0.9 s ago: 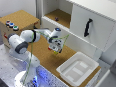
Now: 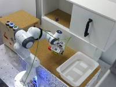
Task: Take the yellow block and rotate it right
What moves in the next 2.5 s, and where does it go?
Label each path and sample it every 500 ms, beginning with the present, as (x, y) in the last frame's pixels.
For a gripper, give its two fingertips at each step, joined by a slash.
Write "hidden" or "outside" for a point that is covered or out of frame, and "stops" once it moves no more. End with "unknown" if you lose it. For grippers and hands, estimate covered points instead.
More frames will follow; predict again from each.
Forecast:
yellow block: (55, 52) (55, 52) (55, 52) (55, 52) (56, 51) (57, 50)
gripper: (60, 51)/(54, 49) (58, 51)/(54, 49) (57, 50)/(55, 49) (57, 50)/(55, 49) (58, 49)/(57, 48) (58, 48)/(57, 47)

